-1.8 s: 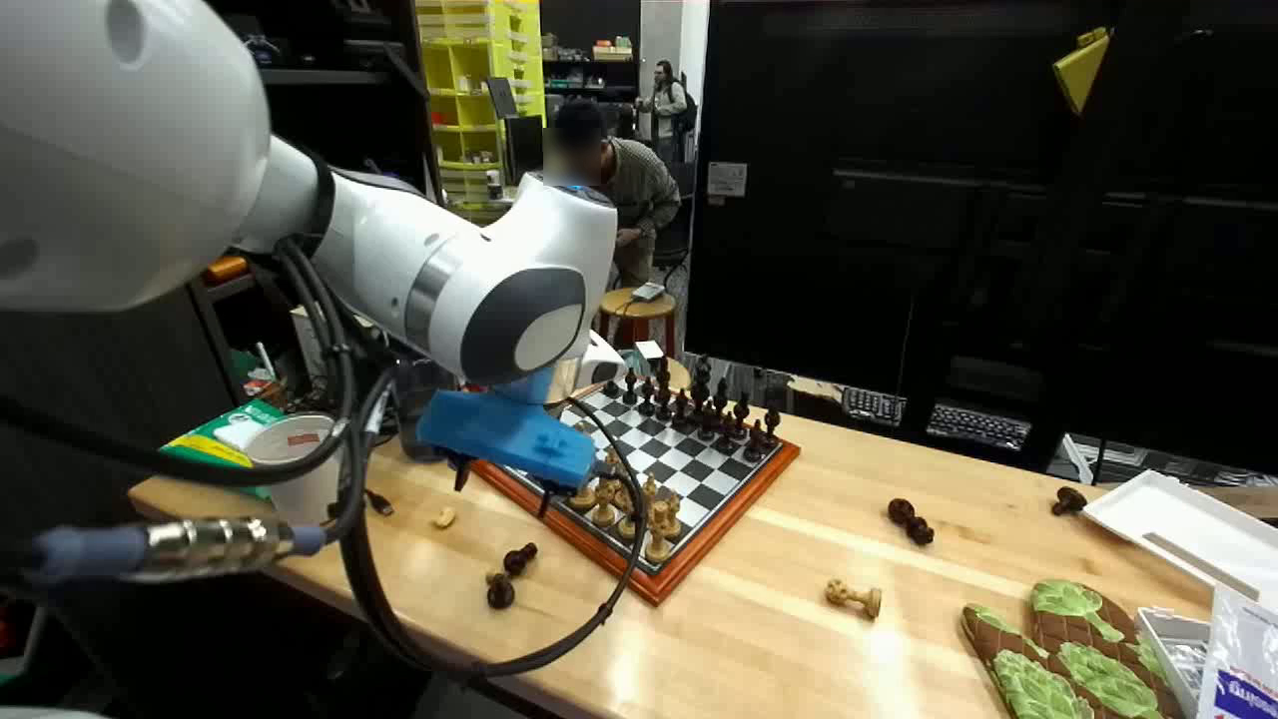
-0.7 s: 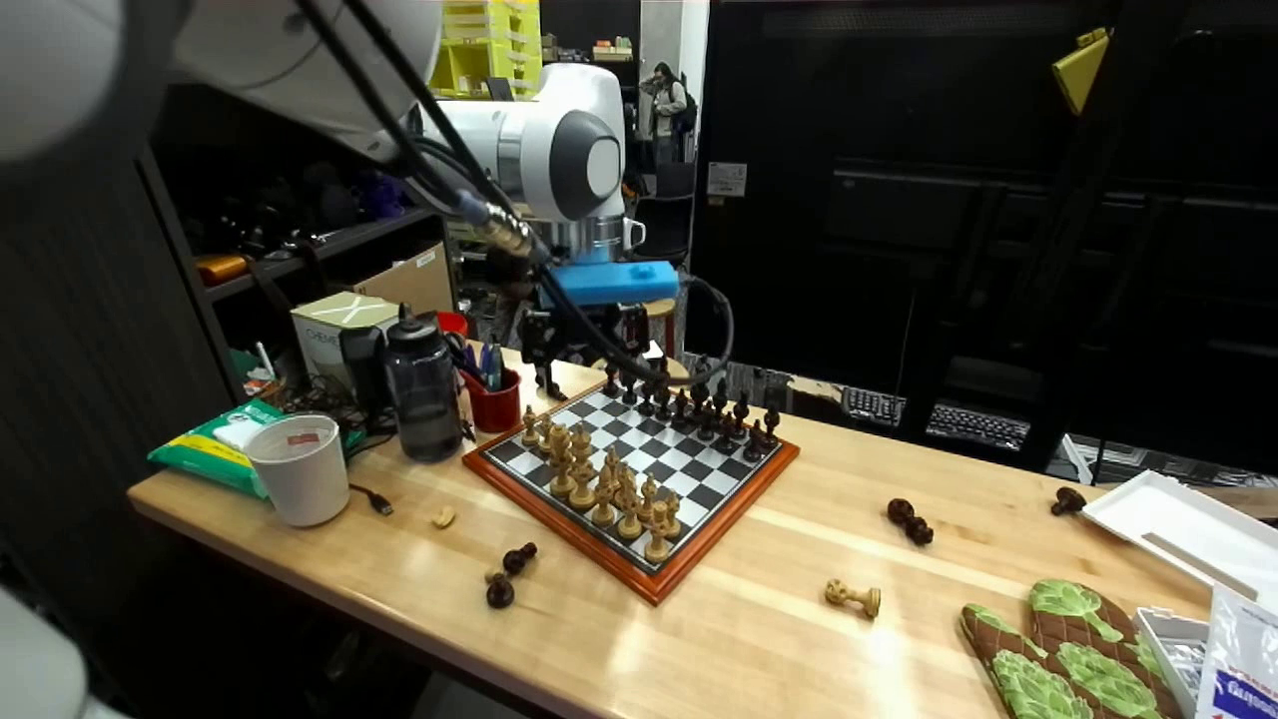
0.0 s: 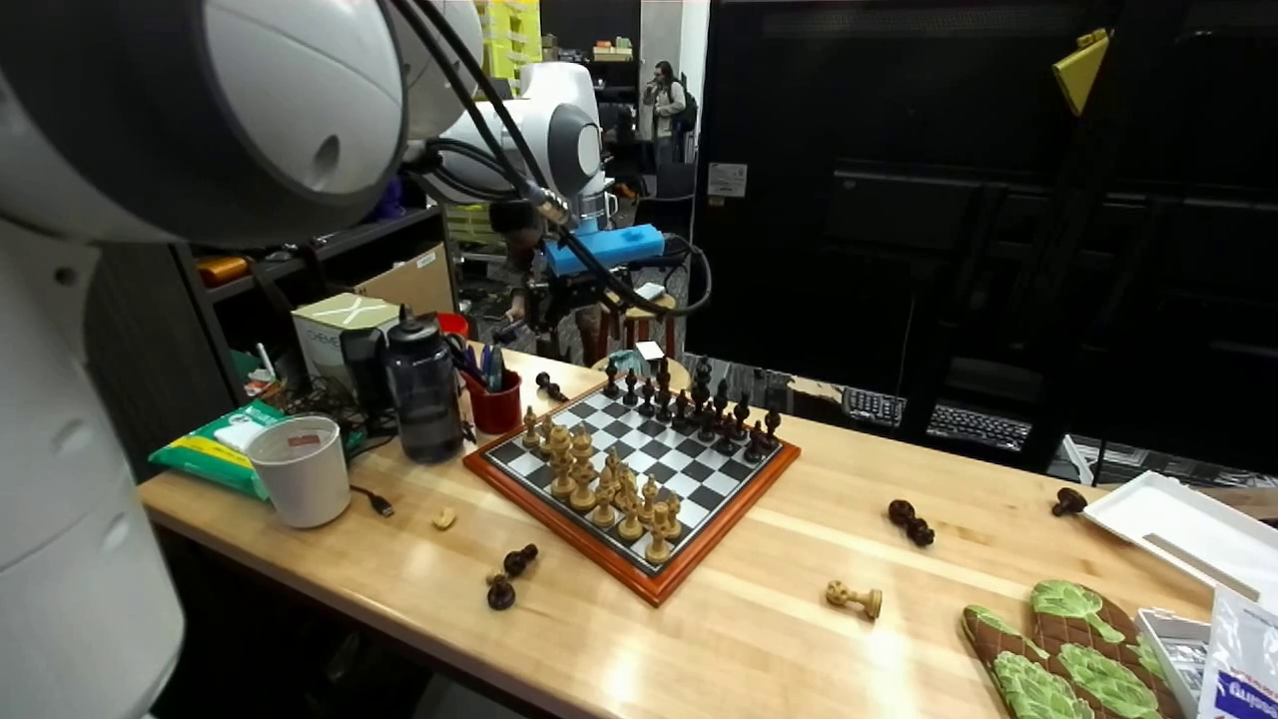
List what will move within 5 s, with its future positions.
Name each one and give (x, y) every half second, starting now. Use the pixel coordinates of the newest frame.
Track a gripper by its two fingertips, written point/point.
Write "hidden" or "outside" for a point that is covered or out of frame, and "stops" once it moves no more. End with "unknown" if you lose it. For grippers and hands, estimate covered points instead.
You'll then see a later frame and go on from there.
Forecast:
gripper: (614, 340)/(559, 355) (617, 343)/(563, 358) (619, 332)/(573, 350) (600, 324)/(561, 344) (593, 327)/(560, 347) (590, 339)/(559, 358) (585, 351)/(554, 368) (585, 357)/(554, 375) stops

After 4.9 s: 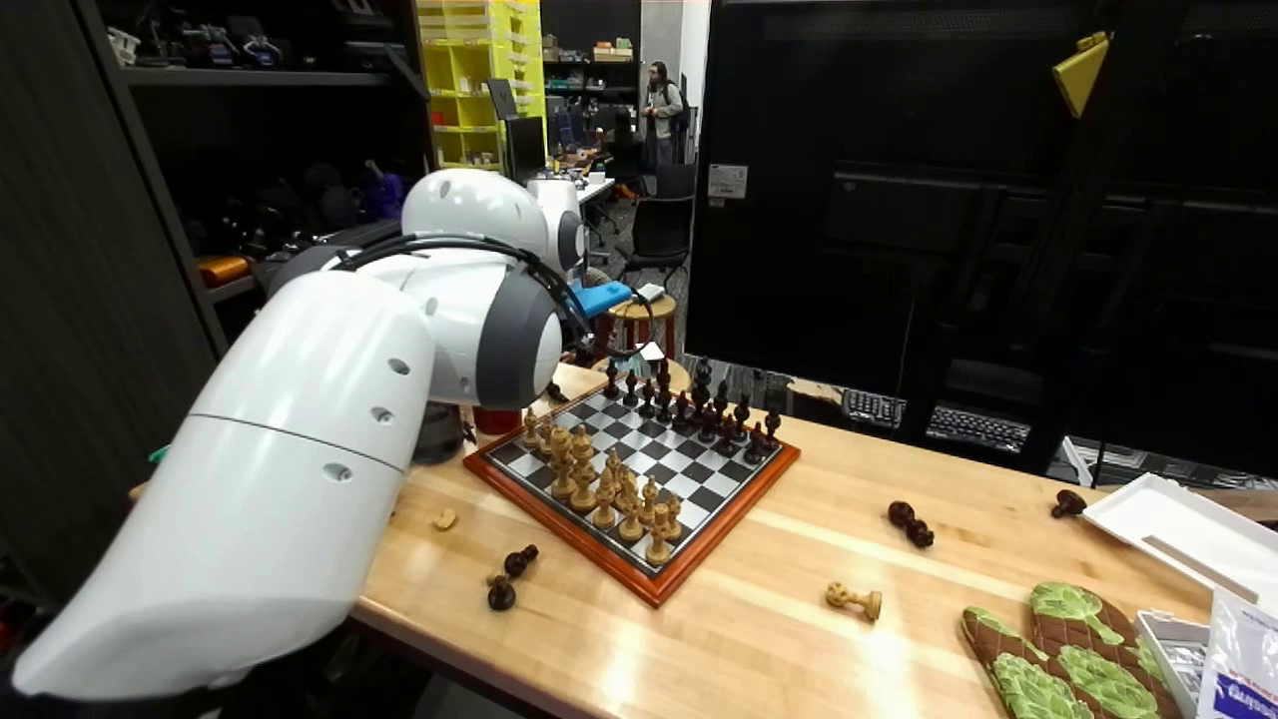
dark wooden chess piece: (549, 385) (549, 385) (550, 385) (549, 384) (543, 373) (548, 350) (549, 334) (548, 337) (547, 339) (549, 343) (558, 351)
gripper: (581, 365)/(550, 382) (576, 375)/(545, 392) (569, 384)/(546, 397) (555, 386)/(546, 392) (544, 377)/(534, 383) (557, 354)/(547, 360) (553, 332)/(542, 337) (554, 325)/(541, 329) (557, 340)/(543, 343) (556, 341)/(542, 344) (569, 352)/(555, 355)

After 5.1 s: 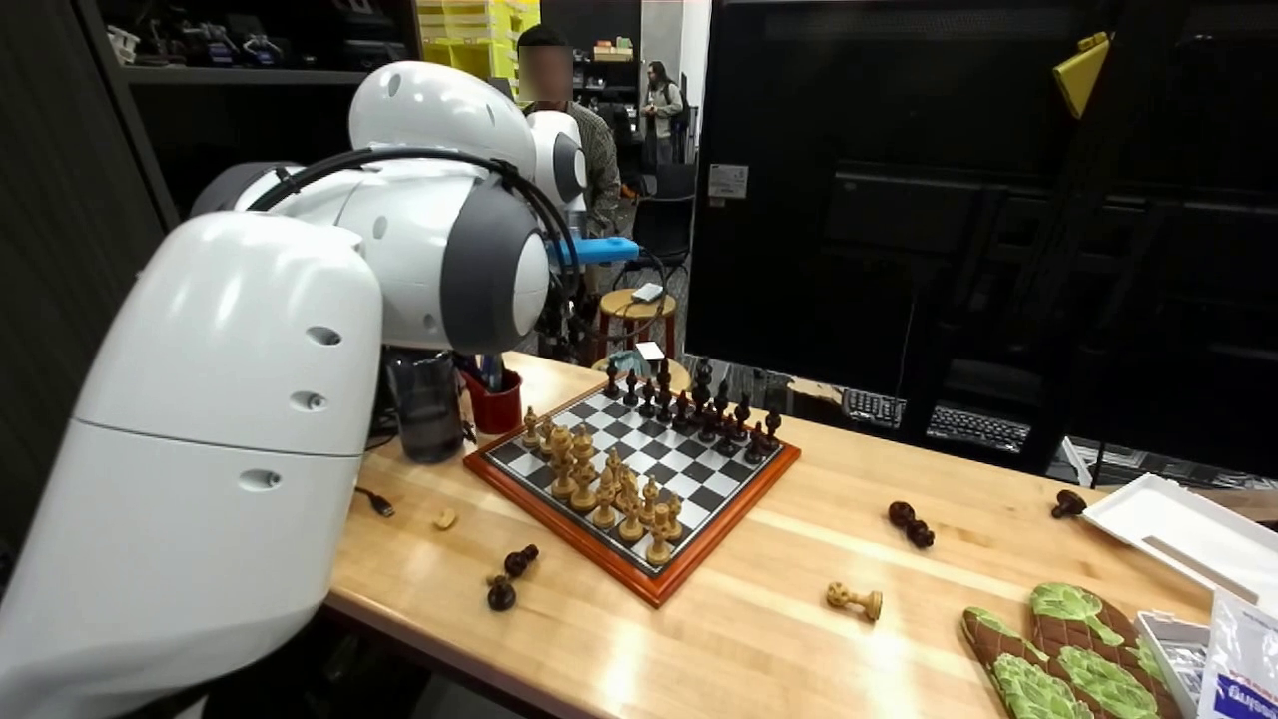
dark wooden chess piece: (561, 354) (575, 372) (589, 391) (588, 396) (595, 409) (619, 421) (640, 425) (661, 429) (695, 452) (733, 479) (771, 507)
gripper: (574, 355)/(560, 358) (591, 366)/(577, 370) (593, 393)/(580, 397) (592, 398)/(578, 402) (599, 411)/(586, 415) (624, 423)/(612, 427) (645, 432)/(634, 436) (661, 433)/(650, 438) (707, 420)/(692, 424) (760, 460)/(743, 464) (775, 503)/(756, 506)

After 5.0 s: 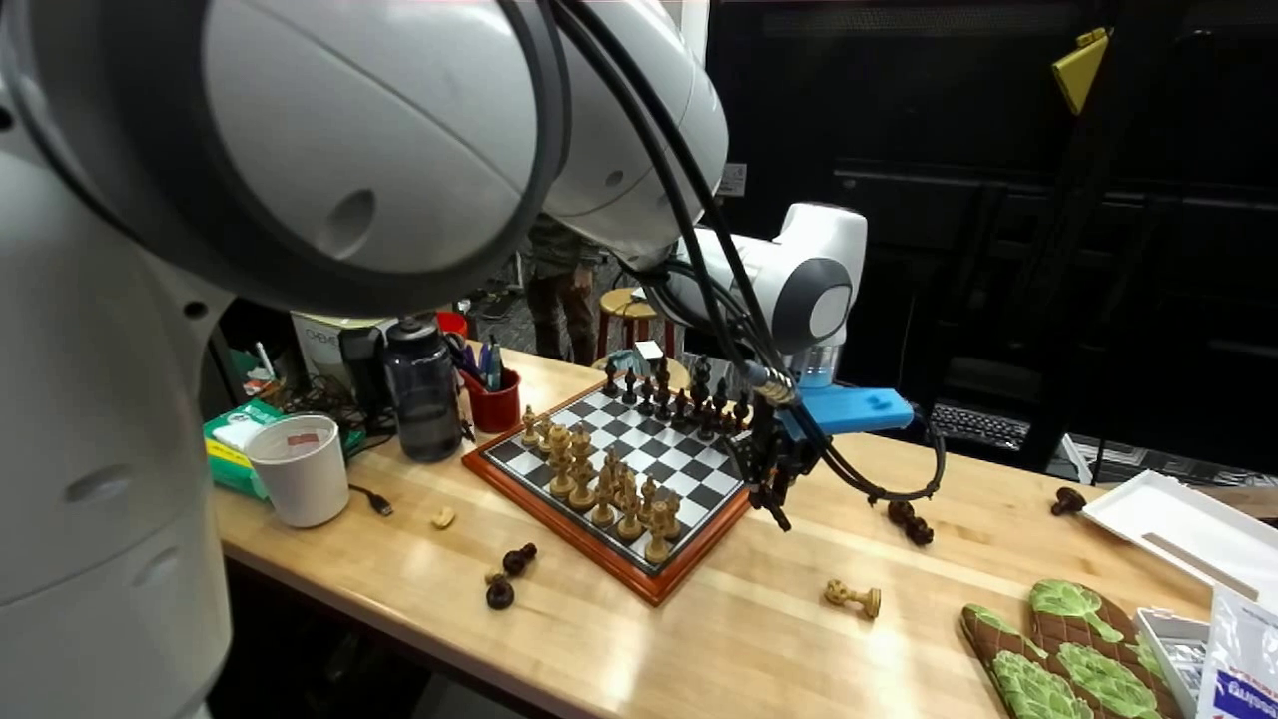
dark wooden chess piece: (771, 507) (771, 513) (771, 519) (816, 528) (832, 533) stops
gripper: (775, 503)/(756, 506) (774, 503)/(756, 506) (773, 516)/(756, 520) (808, 524)/(792, 529) (845, 534)/(831, 540) (839, 540)/(826, 546) (833, 533)/(817, 539) (839, 510)/(802, 522) (840, 488)/(792, 497) (834, 483)/(785, 490) (840, 492)/(792, 501)

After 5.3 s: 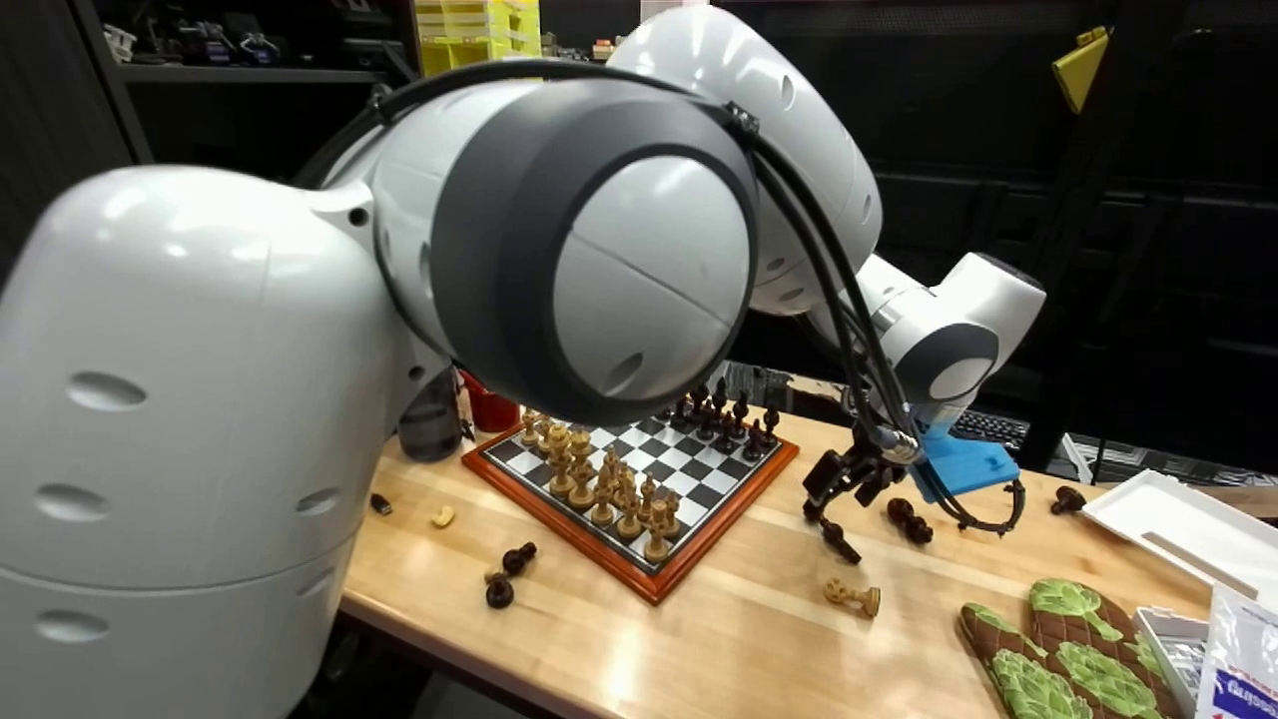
dark wooden chess piece: (831, 531) (831, 531) (831, 531) (831, 531) (831, 531) (834, 527) (839, 521) (858, 527) (881, 527) (886, 529) (862, 530)
gripper: (858, 504)/(810, 516) (873, 503)/(829, 520) (879, 511)/(832, 529) (876, 516)/(828, 535) (872, 534)/(825, 552) (864, 537)/(834, 548) (854, 540)/(846, 543) (879, 551)/(872, 554) (908, 540)/(900, 544) (915, 537)/(906, 541) (886, 527)/(877, 530)

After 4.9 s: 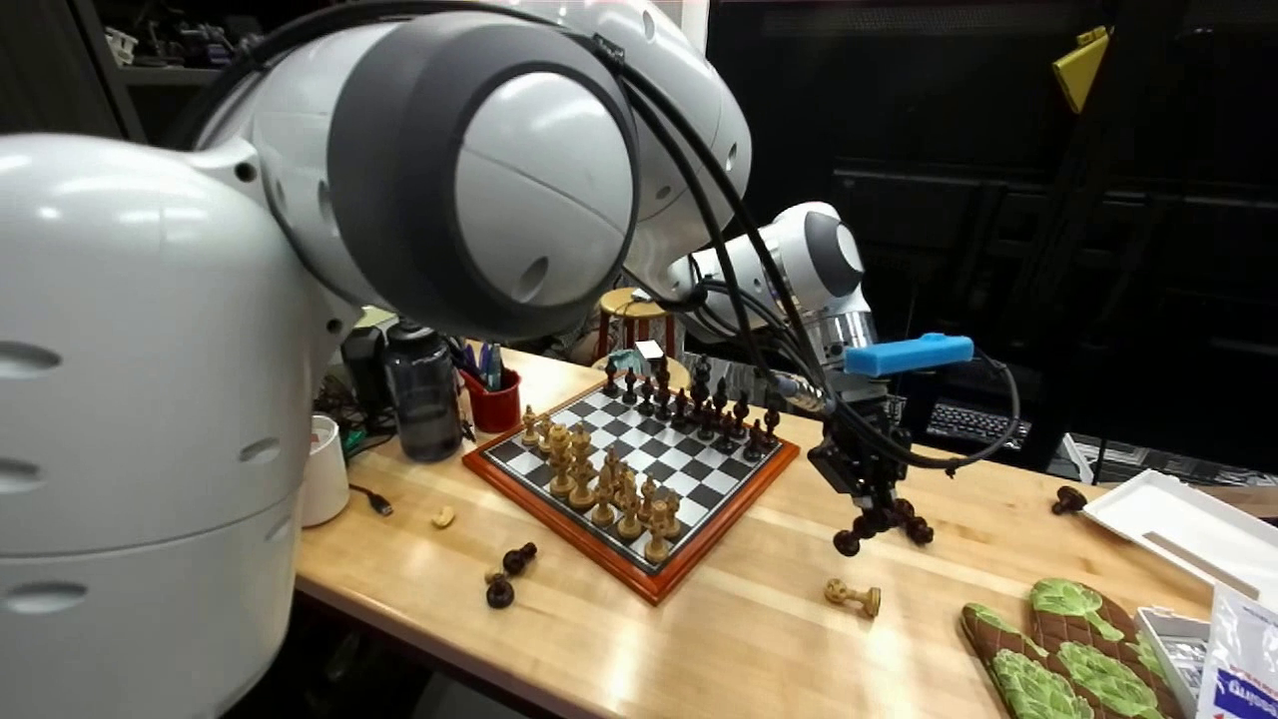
gripper: (890, 529)/(881, 532) (868, 526)/(861, 529) (873, 532)/(865, 535) (879, 527)/(862, 533) (890, 507)/(849, 519) (891, 497)/(844, 501) (917, 471)/(882, 489) (895, 469)/(854, 495) (889, 475)/(841, 500) (904, 461)/(846, 483) (906, 492)/(835, 498)

